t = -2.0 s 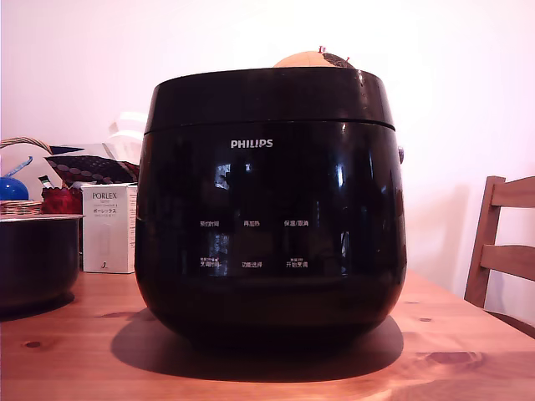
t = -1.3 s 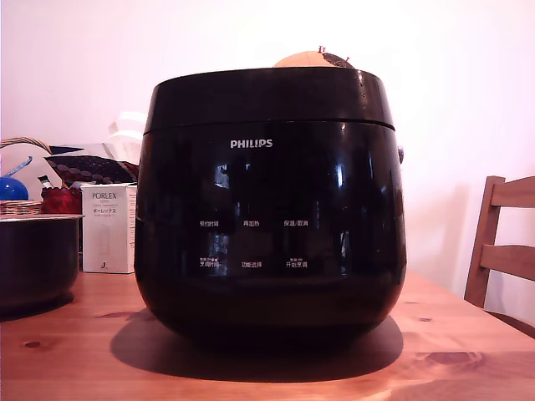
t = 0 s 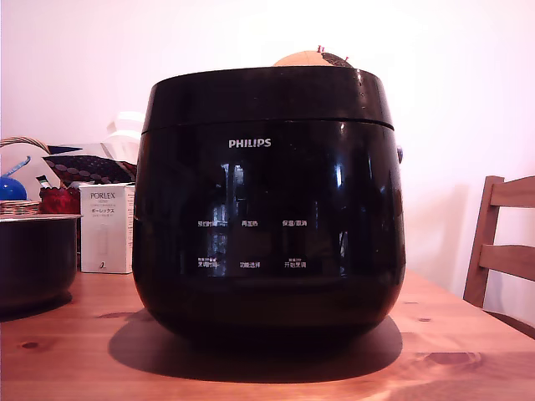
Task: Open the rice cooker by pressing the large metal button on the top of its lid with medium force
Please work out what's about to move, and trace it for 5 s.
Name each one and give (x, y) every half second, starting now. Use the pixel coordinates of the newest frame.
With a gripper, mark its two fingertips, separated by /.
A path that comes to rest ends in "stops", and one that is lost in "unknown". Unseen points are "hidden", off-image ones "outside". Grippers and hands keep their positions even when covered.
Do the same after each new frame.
black robot gripper: outside outside outside (252, 41)/(253, 37) (277, 68)/(278, 65) (273, 71)/(275, 68) (267, 73)/(269, 70) (270, 74)/(272, 70) (291, 73)/(293, 70) (295, 70)/(297, 66) (279, 48)/(281, 44)

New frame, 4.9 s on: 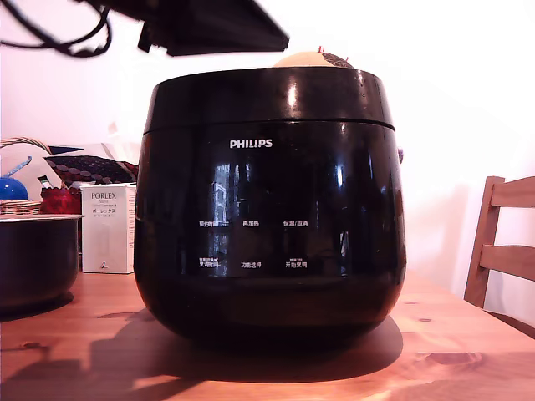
black robot gripper: (285, 45)/(288, 41) (264, 55)/(267, 51) (255, 60)/(256, 56) (258, 67)/(260, 63) (261, 73)/(263, 70) (268, 76)/(269, 73) (269, 77)/(271, 74) (267, 77)/(269, 74) (263, 77)/(265, 74) stops

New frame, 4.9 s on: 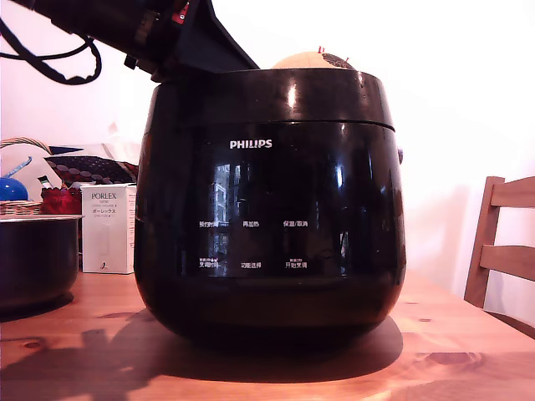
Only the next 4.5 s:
black rice cooker lid: (269, 99) (269, 99) (269, 99) (270, 88) (270, 79) (271, 71) (272, 64) (277, 61) (283, 63) (283, 63)
black robot gripper: (259, 77)/(261, 74) (275, 68)/(277, 63) (277, 64)/(278, 60) (248, 46)/(250, 42) (240, 21)/(242, 17) outside outside outside outside outside

